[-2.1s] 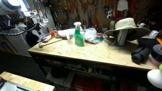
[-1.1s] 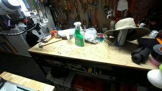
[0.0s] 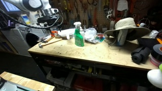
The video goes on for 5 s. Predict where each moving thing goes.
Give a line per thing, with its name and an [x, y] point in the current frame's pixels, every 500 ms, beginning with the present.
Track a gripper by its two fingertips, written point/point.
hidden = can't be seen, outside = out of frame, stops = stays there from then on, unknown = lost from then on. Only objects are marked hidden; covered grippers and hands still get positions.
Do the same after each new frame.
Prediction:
white plastic dustpan: [67, 33] [67, 33] [67, 33] [67, 33] [67, 33] [67, 33] [66, 33] [66, 32] [65, 32] [62, 33] [60, 35]
gripper: [60, 32]/[52, 33] [62, 33]/[54, 34] [65, 34]/[57, 35] [68, 34]/[60, 35] [70, 34]/[63, 36] [71, 34]/[64, 36] [69, 36]/[67, 37] [69, 36]/[66, 36] [67, 33]/[64, 34] [63, 35]/[60, 35] [58, 38]/[55, 38]

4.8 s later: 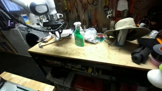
white plastic dustpan: [61, 34] [60, 37] [59, 40] [67, 44] [76, 46] [88, 48] [99, 49] [100, 50] [102, 52] [104, 53] [108, 53]
gripper: [61, 37]/[58, 37] [55, 39]/[52, 39] [53, 44]/[48, 43] [57, 47]/[53, 46] [63, 51]/[60, 49] [73, 53]/[71, 51] [83, 53]/[81, 51] [83, 53]/[81, 51] [84, 54]/[82, 52] [91, 54]/[88, 52] [95, 54]/[93, 52]

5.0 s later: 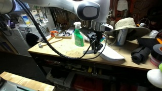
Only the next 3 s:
white plastic dustpan: [108, 53] [111, 53] [115, 52] [117, 53] stops
gripper: [95, 54]/[93, 52] [98, 53]/[96, 51] [101, 52]/[99, 50] [103, 52]/[102, 50] [104, 52]/[101, 47] [105, 44]/[100, 38] [105, 33]/[96, 29]

